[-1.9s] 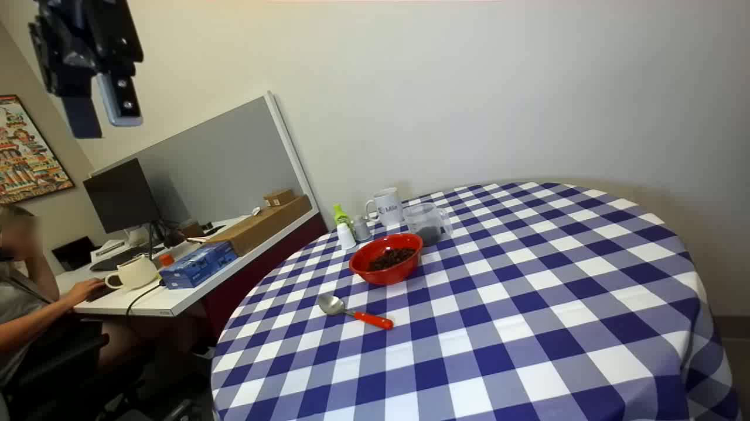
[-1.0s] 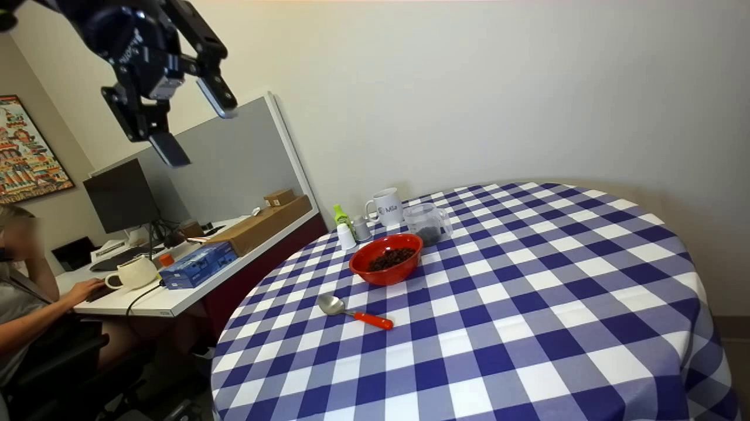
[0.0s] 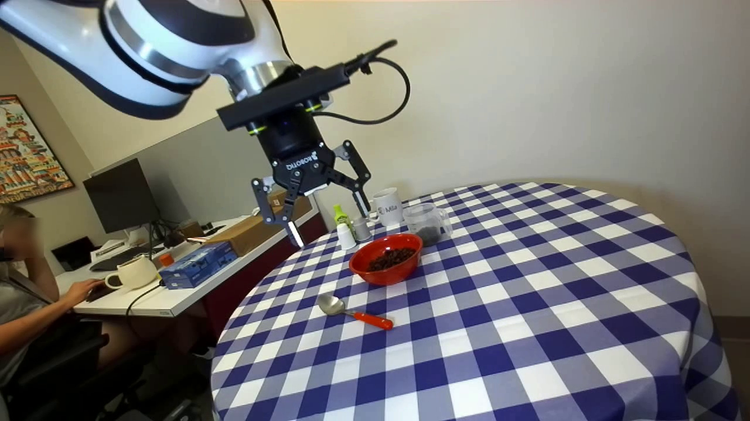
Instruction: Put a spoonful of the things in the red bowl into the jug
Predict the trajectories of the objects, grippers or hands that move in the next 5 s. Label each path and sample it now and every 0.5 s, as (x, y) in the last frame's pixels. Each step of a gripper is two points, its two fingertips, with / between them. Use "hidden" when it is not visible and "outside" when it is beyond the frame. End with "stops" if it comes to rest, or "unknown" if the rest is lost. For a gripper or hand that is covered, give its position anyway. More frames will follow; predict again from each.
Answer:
red-handled metal spoon: (353, 312) (353, 312) (353, 312) (353, 312) (353, 312) (356, 311) (356, 309) (346, 288) (334, 248) (357, 227) (381, 225)
gripper: (365, 217)/(308, 245) (391, 242)/(347, 268) (401, 277)/(359, 302) (402, 296)/(361, 324) (396, 314)/(366, 337) (387, 320)/(376, 328) (379, 319)/(372, 325) (367, 297)/(358, 303) (350, 258)/(341, 263) (385, 207)/(378, 215) (412, 215)/(408, 224)

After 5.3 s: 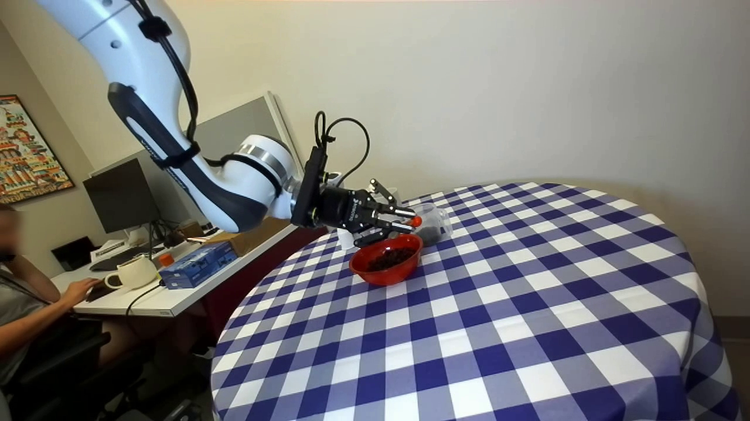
red-handled metal spoon: (394, 223) (395, 231) (399, 235) (400, 242) (397, 249) (389, 253) (386, 256) (381, 260) (374, 264) (366, 269) (365, 273)
red bowl: (387, 260) (387, 260) (387, 260) (387, 260) (387, 260) (387, 260) (389, 261) (390, 262) (389, 264) (378, 268) (375, 269)
gripper: (415, 216)/(413, 226) (415, 219)/(415, 229) (418, 220)/(419, 229) (421, 226)/(422, 236) (414, 235)/(414, 244) (404, 243)/(403, 252) (403, 252)/(400, 262) (401, 256)/(396, 265) (387, 267)/(381, 275) (374, 278)/(366, 286) (367, 284)/(359, 290)

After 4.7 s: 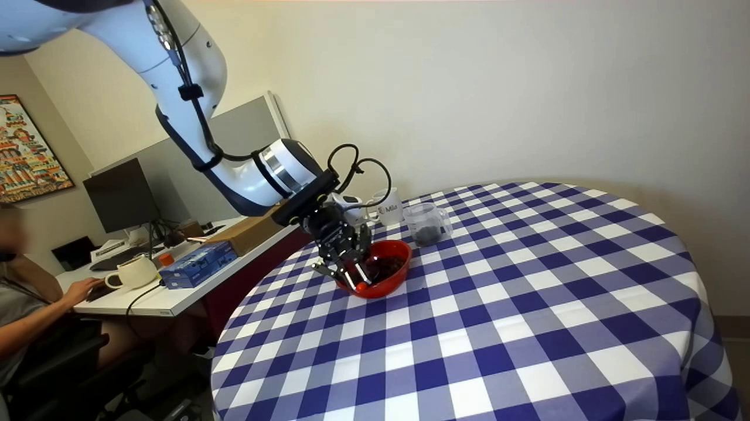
red-handled metal spoon: (364, 271) (365, 274) (362, 274) (360, 275) (363, 275) (364, 267) (357, 250) (351, 232) (363, 208) (377, 200) (389, 204)
gripper: (369, 282)/(361, 289) (365, 286)/(357, 291) (361, 283)/(353, 287) (355, 283)/(346, 287) (359, 286)/(350, 288) (358, 286)/(350, 287) (341, 268)/(333, 269) (340, 243)/(331, 244) (352, 216)/(344, 218) (367, 207)/(359, 210) (378, 211)/(371, 213)

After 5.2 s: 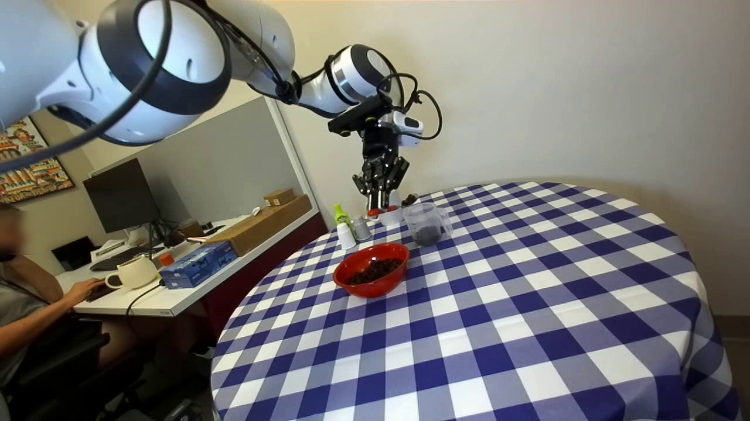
red-handled metal spoon: (394, 206) (406, 209) (408, 209) (413, 204) (417, 199) (420, 192) (422, 154) (403, 102) (376, 99) (360, 114) (380, 120)
gripper: (383, 213)/(375, 215) (397, 216)/(389, 218) (398, 216)/(392, 219) (402, 212)/(396, 216) (410, 209)/(404, 214) (415, 200)/(410, 206) (416, 163)/(411, 169) (405, 103)/(399, 109) (388, 96)/(380, 101) (374, 108)/(366, 110) (384, 114)/(375, 118)

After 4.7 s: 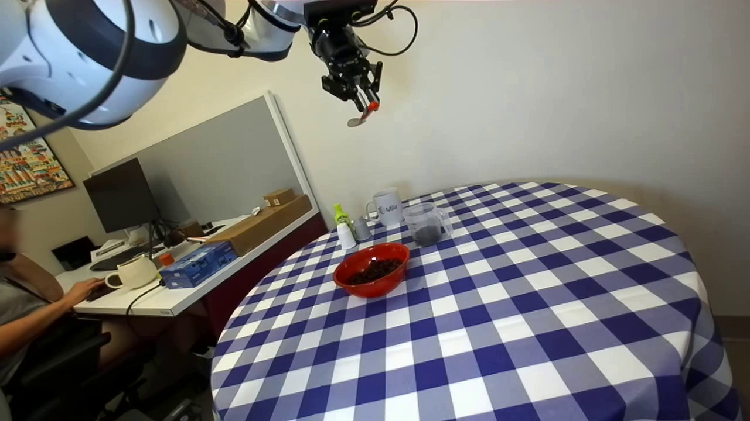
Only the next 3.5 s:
red-handled metal spoon: (363, 116) (394, 125) (446, 139) (509, 198) (565, 252) (591, 276) stops
gripper: (377, 107)/(368, 110) (398, 123)/(389, 127) (442, 145)/(433, 150) (486, 199)/(477, 203) (556, 291)/(545, 292) (584, 307)/(569, 307) (596, 299)/(547, 295) (582, 244)/(528, 241)

